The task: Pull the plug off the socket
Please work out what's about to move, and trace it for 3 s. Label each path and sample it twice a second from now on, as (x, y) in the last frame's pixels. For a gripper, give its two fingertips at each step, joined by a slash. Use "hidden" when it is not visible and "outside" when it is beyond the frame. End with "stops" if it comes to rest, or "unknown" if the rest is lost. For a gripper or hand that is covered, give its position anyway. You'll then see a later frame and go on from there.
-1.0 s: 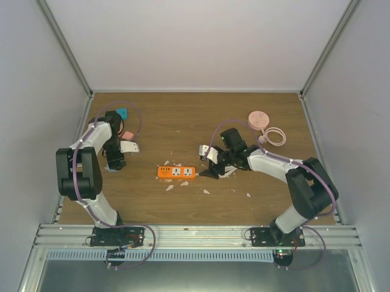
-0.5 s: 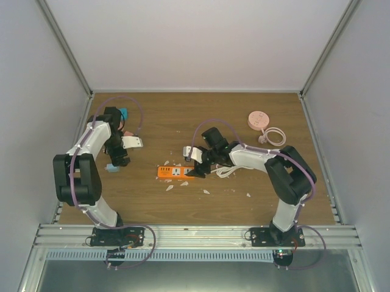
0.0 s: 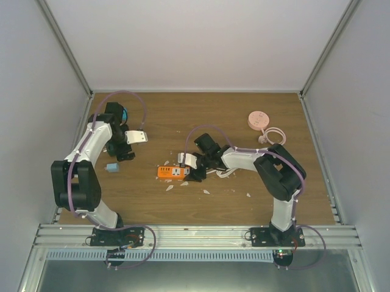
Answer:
orange power strip: (176, 172) (186, 165) (201, 154) (222, 140) (226, 134) (229, 131) (229, 131)
bundled white power cord: (232, 170) (241, 168) (253, 166) (270, 164) stops
robot's left gripper: (128, 139)/(132, 159) (135, 135)/(139, 155) (141, 128)/(146, 149) (145, 123)/(154, 141) (148, 117)/(159, 133) (148, 99)/(161, 110) (127, 95)/(143, 99)
robot's right gripper: (185, 180)/(185, 166) (187, 173)/(188, 164) (211, 162)/(214, 153) (225, 148)/(232, 142) (228, 139)/(239, 132) (226, 121)/(242, 110) (254, 104)/(273, 95)

